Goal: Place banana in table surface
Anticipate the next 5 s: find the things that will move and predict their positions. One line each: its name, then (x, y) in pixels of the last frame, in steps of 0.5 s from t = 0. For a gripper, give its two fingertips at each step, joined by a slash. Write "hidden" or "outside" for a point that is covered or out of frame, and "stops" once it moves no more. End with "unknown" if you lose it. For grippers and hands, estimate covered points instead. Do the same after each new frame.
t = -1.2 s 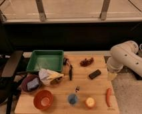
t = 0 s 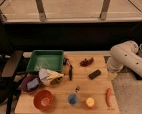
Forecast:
robot's right gripper: (109, 81)/(105, 68) (109, 81)/(105, 68) (109, 81)/(105, 68) (109, 81)/(105, 68) (109, 81)/(105, 68) (109, 81)/(105, 68) (109, 81)/(105, 68) (109, 80)/(106, 67) (102, 75)/(97, 62) (86, 74)/(80, 62) (86, 74)/(80, 62)

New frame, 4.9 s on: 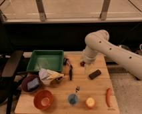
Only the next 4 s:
yellow banana bunch: (55, 76) (55, 76) (55, 76) (54, 76) (54, 77) (55, 77) (66, 73) (77, 72) (81, 73)
robot's right gripper: (86, 74)/(80, 62) (83, 74)/(77, 63) (71, 76)/(65, 65) (63, 79)/(58, 68) (59, 81)/(55, 71) (59, 76)/(58, 74) (69, 72)/(68, 71) (83, 76)/(81, 69) (86, 81)/(83, 68)

